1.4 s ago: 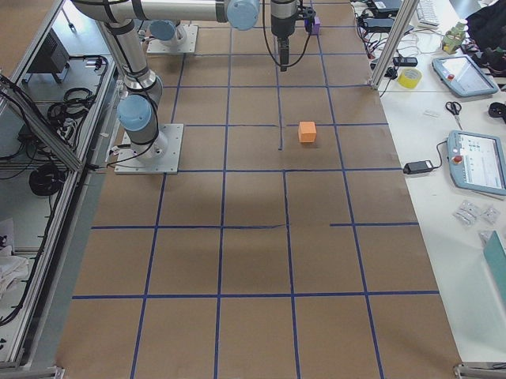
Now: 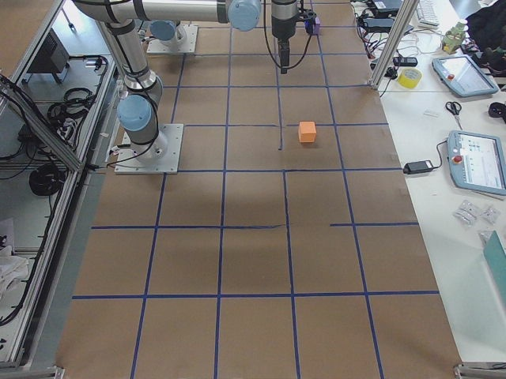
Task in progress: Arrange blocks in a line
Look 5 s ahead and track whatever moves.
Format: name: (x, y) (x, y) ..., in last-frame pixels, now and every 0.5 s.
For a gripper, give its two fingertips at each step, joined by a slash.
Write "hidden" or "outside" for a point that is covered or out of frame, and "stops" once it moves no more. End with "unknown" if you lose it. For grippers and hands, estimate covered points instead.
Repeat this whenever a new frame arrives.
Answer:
orange block: (307, 132) (307, 132) (307, 132) (307, 132) (307, 132) (307, 132) (307, 132) (307, 132) (307, 132) (309, 127) (311, 116)
robot's right gripper: (282, 58)/(284, 73) (283, 59)/(285, 74) (297, 71)/(299, 86) (311, 95)/(315, 110) (310, 110)/(314, 126) (307, 120)/(312, 136) (306, 123)/(311, 139) (306, 124)/(309, 139) (307, 127)/(309, 137) (309, 126)/(311, 136) (311, 114)/(313, 123)

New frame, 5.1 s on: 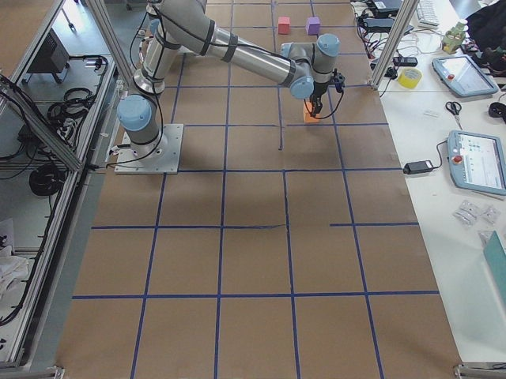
orange block: (311, 113) (309, 95) (307, 78) (305, 70) (302, 72) stops
robot's left gripper: outside outside outside outside outside outside outside outside/(282, 2) (289, 15)/(292, 24) (295, 33)/(301, 41) (299, 48)/(305, 56)
robot's right gripper: (311, 107)/(313, 116) (307, 83)/(308, 91) (306, 67)/(306, 75) (304, 65)/(305, 72) (302, 67)/(303, 75) (302, 63)/(302, 75) (302, 52)/(302, 65) (299, 47)/(299, 61) (284, 43)/(283, 58) (281, 35)/(280, 51) (277, 40)/(276, 54)

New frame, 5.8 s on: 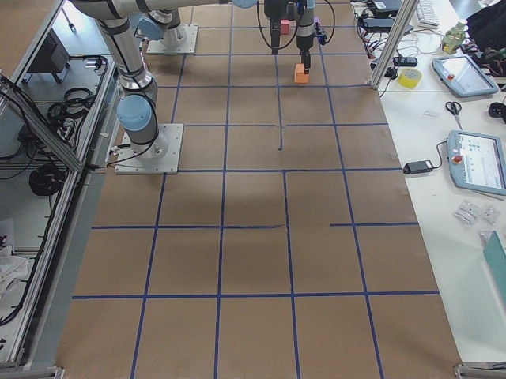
orange block: (301, 73) (301, 73) (301, 72) (301, 64) (301, 38) (300, 18) stops
robot's left gripper: (304, 63)/(307, 73) (303, 63)/(306, 74) (302, 66)/(305, 75) (301, 62)/(303, 67) (301, 33)/(303, 38) (301, 15)/(302, 19) stops

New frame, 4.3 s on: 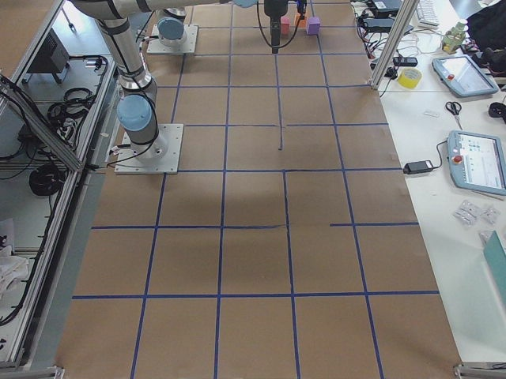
robot's left gripper: (301, 16)/(302, 20) (299, 15)/(300, 20) (297, 19)/(297, 23) (296, 20)/(296, 25) (296, 15)/(297, 24) (297, 7)/(297, 15) outside/(289, 5) outside outside stops

